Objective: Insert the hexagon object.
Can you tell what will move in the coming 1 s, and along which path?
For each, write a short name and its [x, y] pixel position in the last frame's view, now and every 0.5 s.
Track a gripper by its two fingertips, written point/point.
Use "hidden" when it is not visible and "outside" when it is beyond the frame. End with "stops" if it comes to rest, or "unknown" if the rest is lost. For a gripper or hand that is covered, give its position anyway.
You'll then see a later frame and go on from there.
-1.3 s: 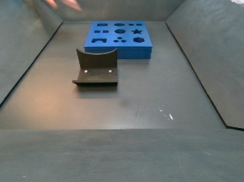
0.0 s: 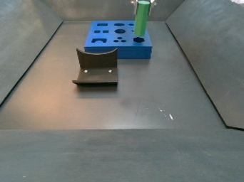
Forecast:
green hexagonal peg: [141, 19] [141, 24] [141, 35]
robot gripper: [135, 14]/[149, 15] [135, 20]/[149, 21] [135, 31]/[148, 31]

